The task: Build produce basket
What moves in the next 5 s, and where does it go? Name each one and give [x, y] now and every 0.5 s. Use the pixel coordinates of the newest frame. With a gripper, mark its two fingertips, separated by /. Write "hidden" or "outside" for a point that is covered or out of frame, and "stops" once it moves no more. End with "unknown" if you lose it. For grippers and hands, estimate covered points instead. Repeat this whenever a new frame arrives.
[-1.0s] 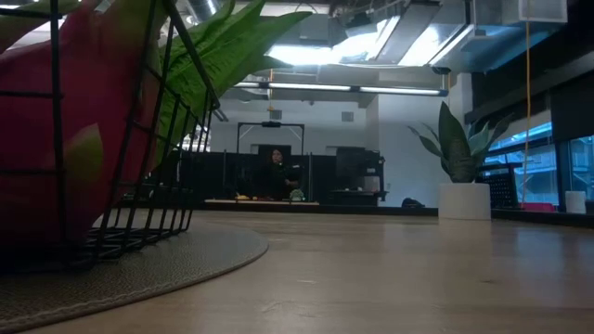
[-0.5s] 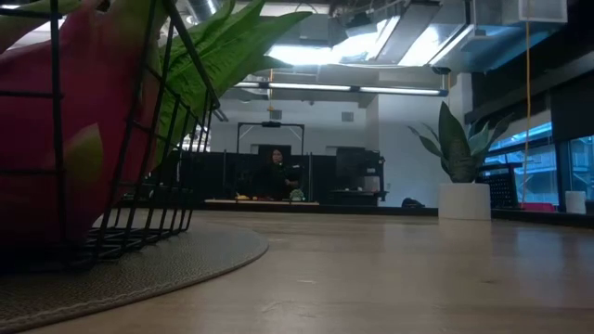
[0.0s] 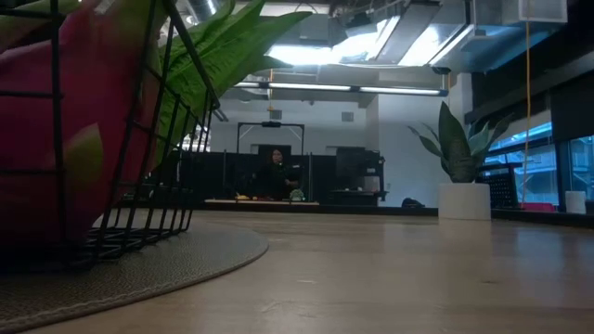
robot's left gripper: [124, 43]/[124, 43] [152, 83]/[152, 83] [163, 94]/[163, 94] [164, 96]/[164, 96] [165, 101]/[165, 101] stops
robot's right gripper: outside outside outside outside outside [506, 18]/[506, 18] [501, 27]/[501, 27] [495, 57]/[495, 57] stops

